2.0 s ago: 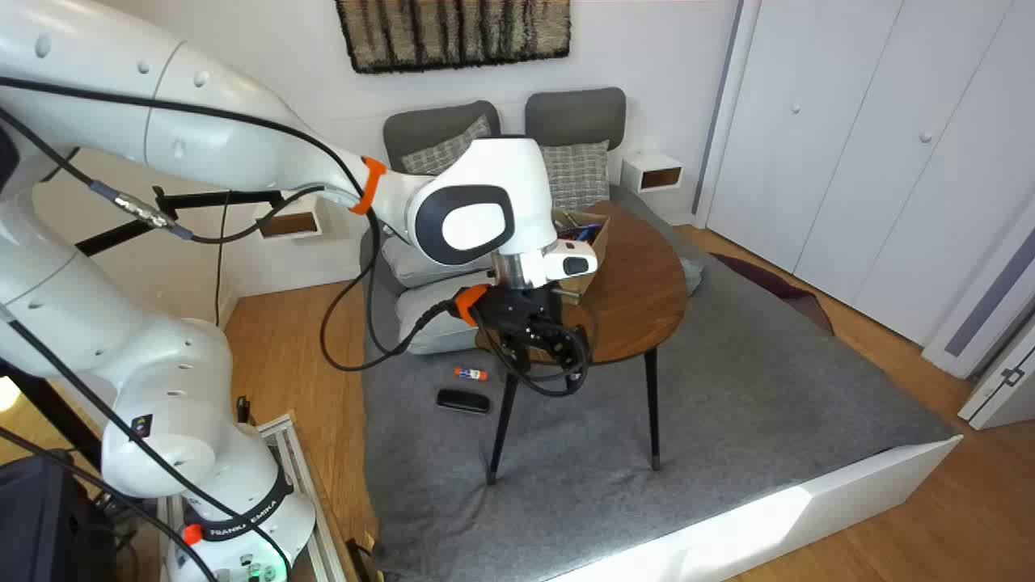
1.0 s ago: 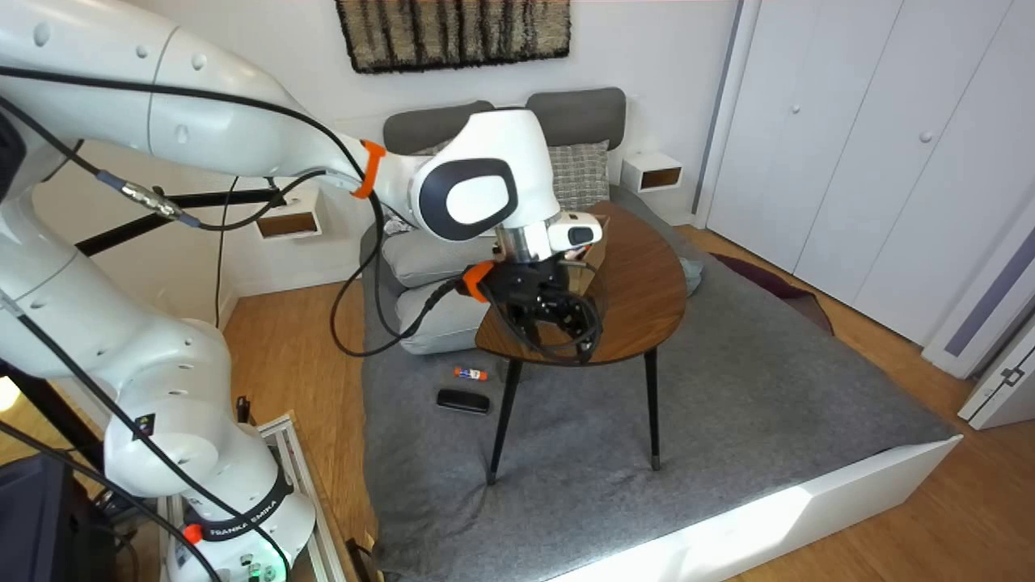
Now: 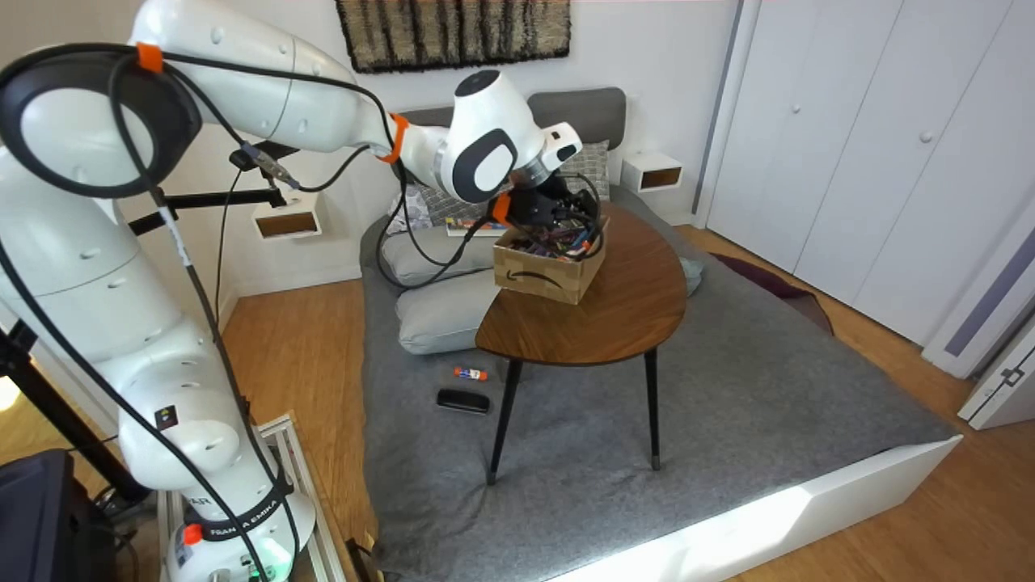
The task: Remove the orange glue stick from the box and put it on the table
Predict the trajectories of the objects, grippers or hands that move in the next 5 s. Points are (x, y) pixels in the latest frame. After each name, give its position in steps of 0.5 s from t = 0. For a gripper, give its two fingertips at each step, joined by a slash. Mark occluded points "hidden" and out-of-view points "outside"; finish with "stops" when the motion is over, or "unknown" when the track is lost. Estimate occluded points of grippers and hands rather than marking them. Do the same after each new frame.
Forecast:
orange glue stick: (571, 251) (571, 251) (571, 251) (571, 251) (571, 251) (571, 251) (571, 251) (571, 250) (572, 249) (558, 231) (539, 207)
gripper: (592, 230)/(555, 228) (595, 232)/(558, 230) (591, 231)/(557, 223) (581, 245)/(549, 233) (580, 251)/(552, 239) (578, 254)/(553, 242) (575, 258)/(556, 246) (573, 261)/(556, 249) (572, 263)/(562, 257) (570, 258)/(561, 252) (554, 228)/(545, 223)

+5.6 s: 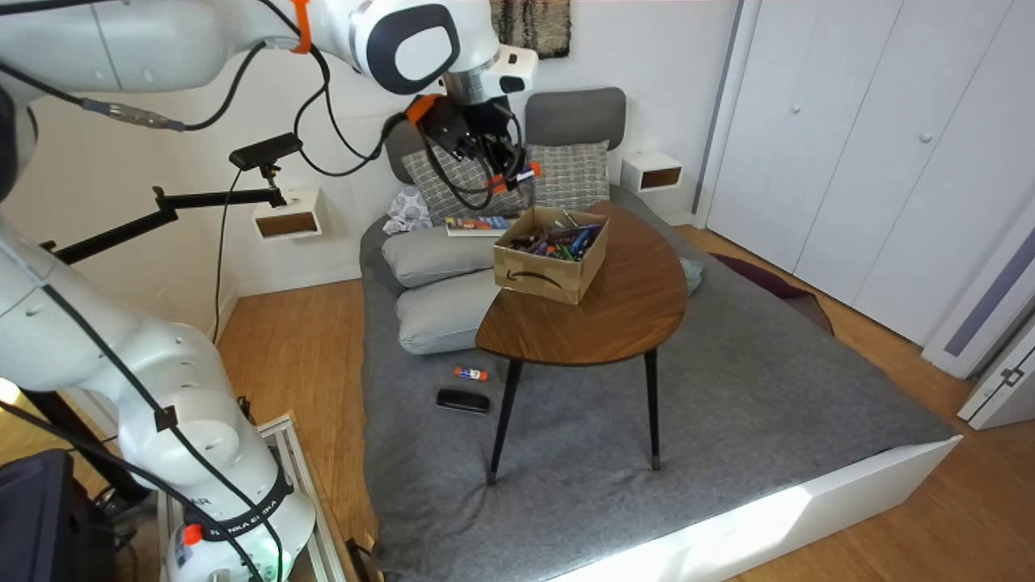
orange glue stick: (516, 178) (513, 174) (510, 170) (499, 167) (507, 179) (503, 205) (501, 205) (498, 225) (512, 250) (527, 276) (539, 295)
gripper: (514, 188)/(505, 181) (507, 185)/(498, 176) (508, 183)/(501, 172) (494, 180)/(490, 165) (498, 196)/(499, 179) (497, 218)/(502, 203) (496, 217)/(501, 201) (490, 222)/(497, 208) (506, 251)/(517, 241) (518, 279)/(529, 272) (530, 292)/(541, 286)

